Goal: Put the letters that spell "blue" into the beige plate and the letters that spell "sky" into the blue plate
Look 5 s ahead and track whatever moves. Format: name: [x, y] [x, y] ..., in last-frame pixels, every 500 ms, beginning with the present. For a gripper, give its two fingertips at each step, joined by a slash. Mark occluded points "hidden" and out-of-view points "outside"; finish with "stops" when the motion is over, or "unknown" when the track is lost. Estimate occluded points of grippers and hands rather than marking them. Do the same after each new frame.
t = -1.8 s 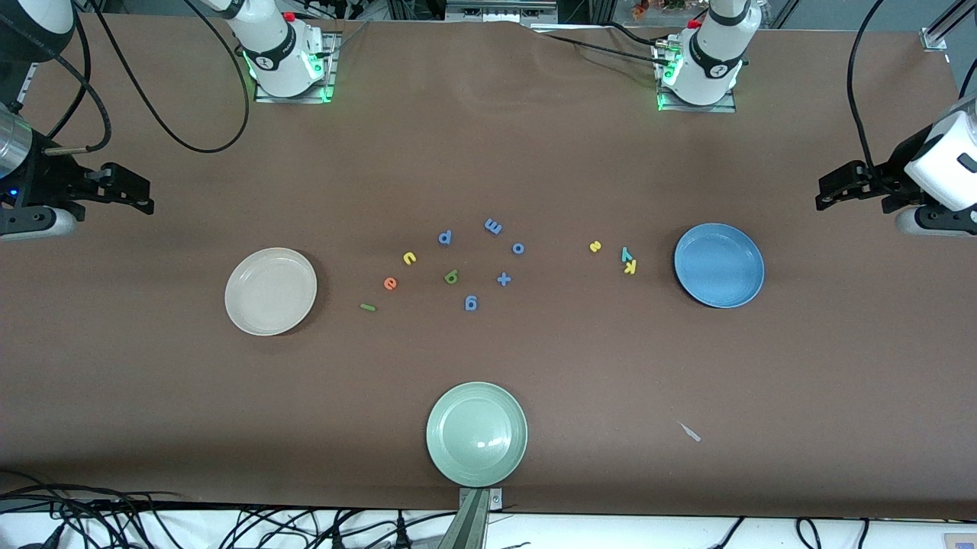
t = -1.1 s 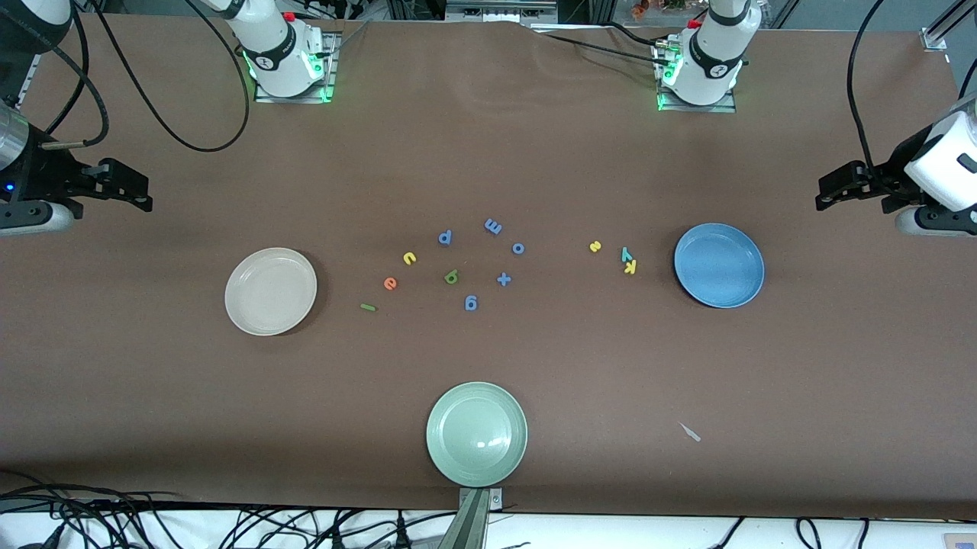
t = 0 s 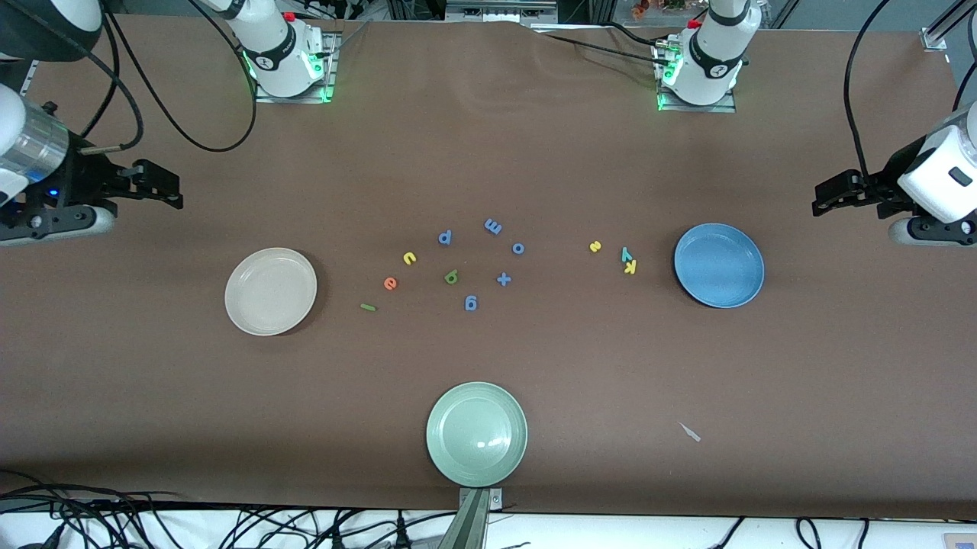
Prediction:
robot's left gripper: [814, 210]/[874, 213] [812, 213]/[872, 215] [796, 222]/[852, 224] [700, 246]/[748, 243] [636, 247]/[678, 245] [597, 240]/[632, 235] [577, 242]/[606, 238] [579, 244]/[603, 240] [580, 245]/[601, 241] [584, 248]/[603, 244] [591, 250]/[601, 248]
robot's right gripper: [120, 212]/[179, 203] [173, 227]/[230, 220] [247, 248]/[298, 243] [297, 263]/[343, 261] [321, 282]/[363, 282] [332, 298]/[372, 299] [341, 312]/[380, 315] [349, 311]/[382, 314] [355, 309]/[381, 313] [362, 308]/[376, 310] [318, 307]/[334, 307]

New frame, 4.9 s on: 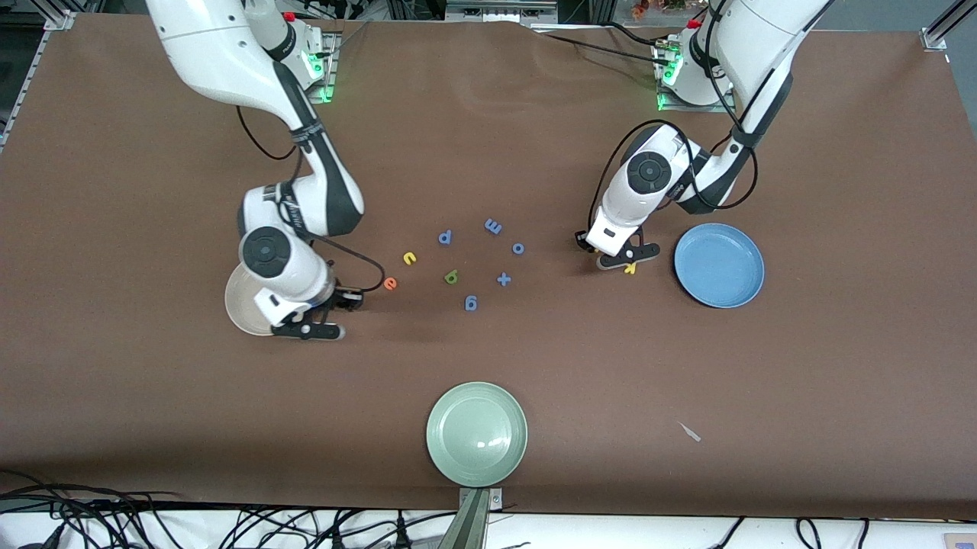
orange letter e: [391, 282] [391, 282] [391, 282] [391, 282] [391, 282] [391, 282] [391, 282] [391, 282] hidden hidden [295, 291]
yellow letter s: [597, 253] hidden hidden hidden hidden hidden hidden [711, 265] stops
robot's left gripper: [590, 250]/[601, 247] [609, 261]/[620, 258] [664, 275]/[676, 271] [714, 268]/[725, 265] [693, 267]/[719, 261] [655, 264]/[681, 255] [616, 260]/[640, 250] [615, 261]/[638, 252] [615, 260]/[634, 251] [621, 257]/[627, 255] [635, 266]/[640, 264]
robot's right gripper: [332, 306]/[348, 307] [261, 291]/[278, 291] [258, 271]/[286, 270] [286, 267]/[318, 269] [357, 264]/[386, 271] [375, 275]/[403, 282] [381, 278]/[406, 284] [379, 283]/[397, 287] [369, 288]/[380, 290] [279, 296]/[292, 296] [275, 287]/[297, 287]

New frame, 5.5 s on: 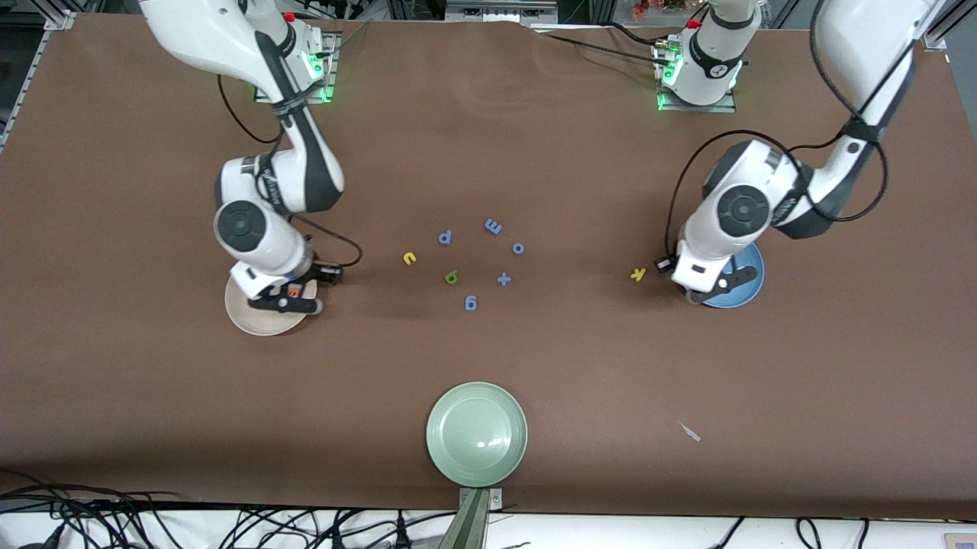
yellow letter u: [409, 258] [409, 258] [409, 258] [409, 258] [408, 258] [398, 262] [347, 276] [271, 289] [267, 294] stops
robot's left gripper: [674, 265]/[679, 263] [714, 260]/[719, 258] [693, 254]/[712, 249] [664, 266]/[688, 259] [628, 265]/[652, 260] [625, 273]/[649, 269] [624, 273]/[648, 270] [628, 274]/[649, 271] [631, 274]/[645, 272] [633, 276]/[647, 274] [640, 283]/[655, 280]
robot's right gripper: [306, 278]/[333, 281] [381, 254]/[407, 263] [391, 251]/[418, 261] [395, 250]/[423, 260] [399, 253]/[418, 259] [396, 258]/[408, 261] [341, 272]/[354, 274] [262, 285]/[276, 285] [260, 285]/[290, 285] [335, 281]/[364, 286] [400, 276]/[426, 286]

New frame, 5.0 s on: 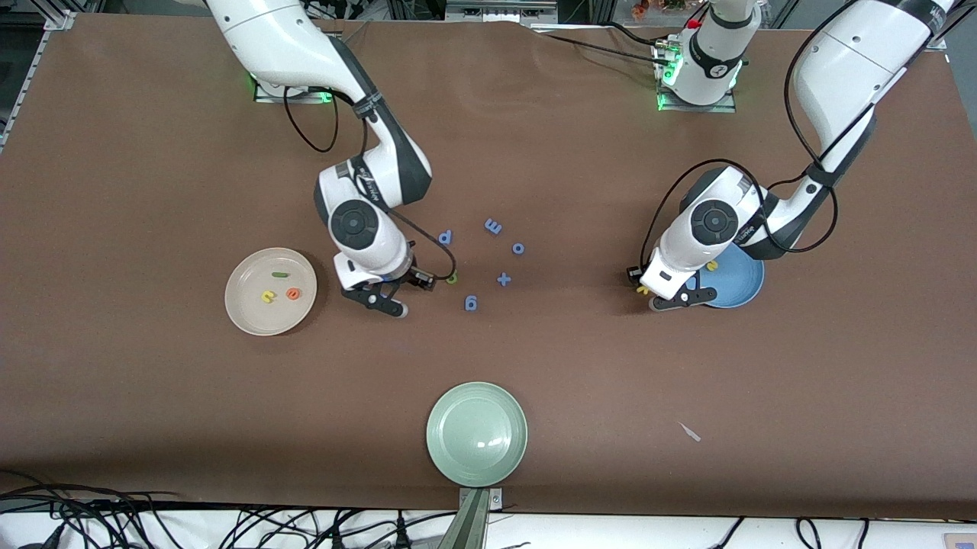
green letter b: [450, 276] hidden [450, 276] hidden hidden hidden hidden hidden hidden hidden [293, 270]
robot's right gripper: [399, 276]/[425, 286] [428, 271]/[453, 283] [442, 268]/[466, 280] [437, 272]/[459, 284] [441, 275]/[455, 283] [439, 280]/[450, 286] [355, 292]/[368, 294] [270, 288]/[284, 288] [261, 282]/[291, 282] [247, 289]/[291, 287] [204, 273]/[255, 273]

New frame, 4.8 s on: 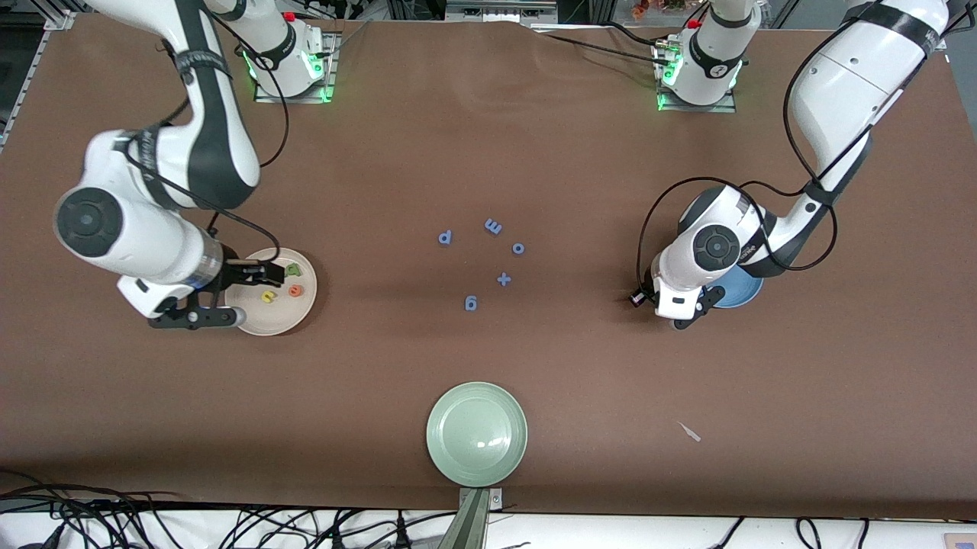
robot's left gripper: [636, 297]/[648, 287] [637, 298]/[649, 289] [657, 297]/[669, 287] [720, 277]/[734, 270] [722, 267]/[738, 260] [724, 281]/[754, 267] [777, 305]/[809, 285] [843, 299]/[880, 275] [859, 267]/[906, 245] [832, 234]/[887, 215] [827, 196]/[888, 186]
robot's right gripper: [226, 283]/[275, 282] [186, 254]/[239, 252] [137, 203]/[197, 199] [121, 198]/[182, 195] [115, 190]/[176, 186] [114, 186]/[176, 182] [112, 185]/[174, 182] stops

